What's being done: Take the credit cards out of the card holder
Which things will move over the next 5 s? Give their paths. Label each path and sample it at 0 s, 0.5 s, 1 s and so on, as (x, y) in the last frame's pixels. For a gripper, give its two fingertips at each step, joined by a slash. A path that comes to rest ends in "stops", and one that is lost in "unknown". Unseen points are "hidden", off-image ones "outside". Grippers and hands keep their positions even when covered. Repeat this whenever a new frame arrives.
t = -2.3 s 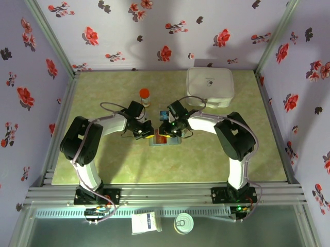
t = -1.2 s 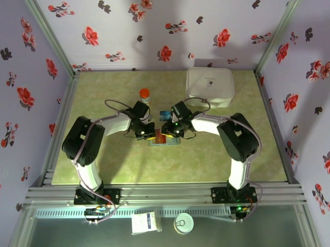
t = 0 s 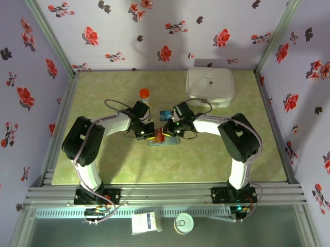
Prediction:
red credit card: (160, 135) (162, 135) (164, 135) (166, 132) (170, 123) (171, 113) (169, 106) (168, 105) (168, 103) (168, 104) (168, 107)
robot's left gripper: (154, 137)/(154, 137) (154, 137)/(154, 137) (154, 137)/(154, 137) (154, 137)/(154, 137) (149, 133)/(149, 132) (140, 135)/(141, 134) (138, 134)/(139, 134) (138, 134)/(138, 134) stops
robot's right gripper: (163, 133)/(164, 133) (170, 132)/(170, 132) (166, 133)/(168, 133) (168, 132)/(169, 132) (174, 123)/(174, 123) (172, 109)/(172, 109) (170, 104)/(170, 104) (169, 104)/(169, 104) (169, 99)/(169, 99) (169, 104)/(170, 104) (170, 107)/(170, 106)

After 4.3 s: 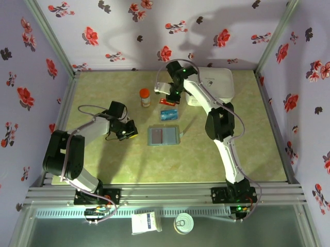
red credit card: (168, 103) (168, 106) stops
robot's left gripper: (136, 134)/(137, 134) (136, 135)/(136, 135) (135, 135)/(135, 135) (135, 136)/(135, 135) (135, 135)/(135, 135) (135, 136)/(135, 136) (135, 136)/(135, 136) (135, 136)/(135, 136) (135, 136)/(136, 135) (139, 134)/(140, 134) (148, 135)/(148, 135)
robot's right gripper: (168, 101)/(168, 101) (170, 106)/(170, 106) (169, 103)/(170, 101) (168, 104)/(170, 98) (166, 111)/(169, 100) (168, 109)/(171, 98) (169, 102)/(173, 91) (168, 102)/(172, 91) (169, 107)/(173, 96) (166, 104)/(173, 95) (165, 117)/(172, 116)

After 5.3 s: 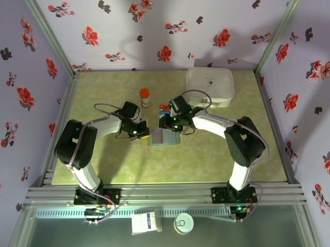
robot's left gripper: (149, 135)/(149, 135) (148, 137)/(148, 137) (148, 138)/(148, 138) (147, 138)/(147, 138) (147, 135)/(147, 135) (152, 133)/(154, 131) (153, 135)/(155, 133) (156, 133)/(158, 132) (158, 131)/(160, 130) (164, 127)/(169, 125) (169, 133)/(176, 130)
robot's right gripper: (160, 126)/(165, 128) (156, 131)/(160, 133) (157, 133)/(160, 135) (159, 134)/(163, 135) (161, 134)/(163, 135) (162, 134)/(164, 135) (162, 133)/(164, 134) (162, 133)/(164, 134) (164, 131)/(167, 133) (176, 124)/(180, 126) (179, 125)/(184, 127)

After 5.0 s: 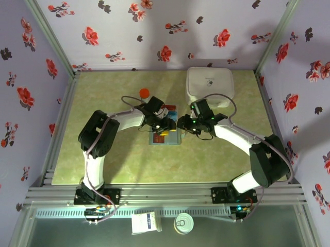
red credit card: (158, 136) (158, 136) (158, 136) (158, 136) (159, 136) (160, 136) (160, 136) (160, 136) (159, 135) (159, 135) (166, 134)
robot's left gripper: (169, 133)/(176, 130) (166, 129)/(172, 126) (151, 133)/(154, 131) (153, 134)/(153, 134) stops
robot's right gripper: (179, 125)/(184, 127) (176, 127)/(181, 129) (161, 131)/(166, 133) (159, 133)/(163, 135) (161, 134)/(165, 135) (162, 133)/(166, 134) (162, 133)/(166, 134) (162, 134)/(166, 135) (162, 133)/(165, 134) (163, 134)/(164, 134) (169, 132)/(169, 132)

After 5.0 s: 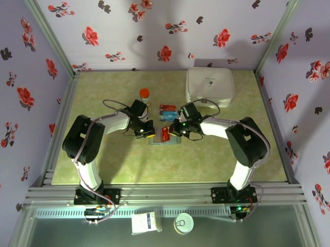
red credit card: (166, 134) (166, 134) (166, 135) (166, 125) (167, 115) (168, 105) stops
robot's right gripper: (169, 132)/(170, 132) (169, 131)/(169, 131) (168, 132)/(169, 132) (169, 129)/(169, 129) (172, 118)/(172, 118) (168, 105)/(168, 105) (169, 104)/(169, 104) (170, 102)/(170, 99) (170, 105)/(171, 102) (167, 112)/(171, 110) (166, 125)/(169, 125)

